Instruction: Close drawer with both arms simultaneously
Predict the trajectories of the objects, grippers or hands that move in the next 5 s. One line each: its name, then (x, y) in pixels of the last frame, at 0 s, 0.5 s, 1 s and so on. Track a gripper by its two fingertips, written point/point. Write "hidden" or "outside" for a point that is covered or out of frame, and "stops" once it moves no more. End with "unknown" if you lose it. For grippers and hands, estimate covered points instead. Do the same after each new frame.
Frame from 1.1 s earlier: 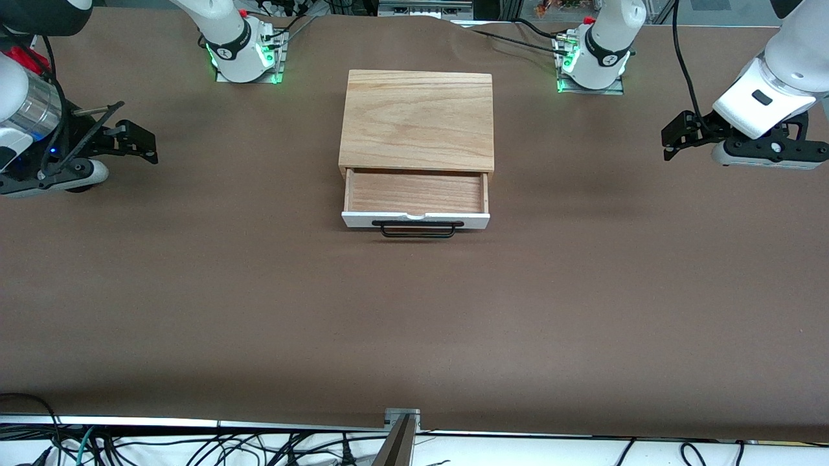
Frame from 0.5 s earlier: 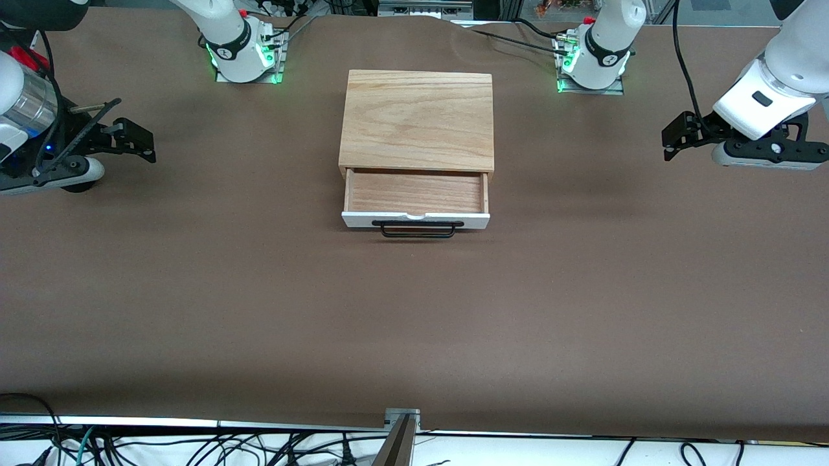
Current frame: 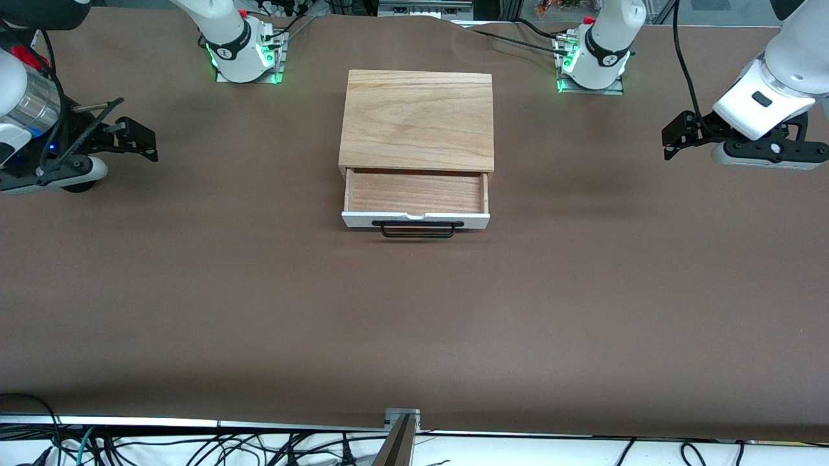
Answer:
wooden drawer with white front: (416, 201) (416, 201) (416, 201) (416, 201) (416, 201) (416, 201) (416, 201) (416, 200) (416, 197) (417, 191) (417, 182)
robot's left gripper: (667, 156)/(720, 160) (667, 156)/(720, 160) (667, 156)/(720, 160) (667, 156)/(720, 160) (637, 157)/(687, 165) (537, 202)/(576, 214) (454, 233)/(488, 244) (429, 221)/(461, 234) (429, 222)/(461, 234) (430, 210)/(462, 222) (435, 187)/(467, 199)
robot's right gripper: (103, 168)/(155, 158) (103, 166)/(155, 156) (105, 166)/(157, 156) (105, 166)/(157, 156) (137, 176)/(183, 165) (255, 225)/(292, 216) (339, 232)/(373, 226) (349, 228)/(381, 223) (352, 222)/(384, 218) (354, 212)/(386, 209) (365, 185)/(397, 181)

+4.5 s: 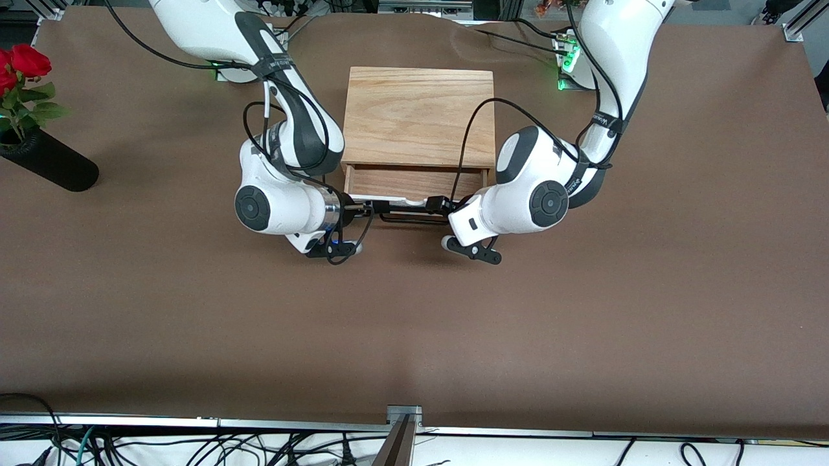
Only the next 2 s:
wooden drawer with white front: (417, 190) (417, 182) (417, 173) stops
robot's left gripper: (430, 209)/(462, 221) (436, 186)/(467, 198) (441, 179)/(472, 191) (463, 186)/(497, 201) (564, 211)/(608, 228)
robot's right gripper: (354, 211)/(386, 208) (365, 184)/(397, 180) (366, 178)/(398, 174) (328, 195)/(362, 192) (226, 214)/(267, 212)

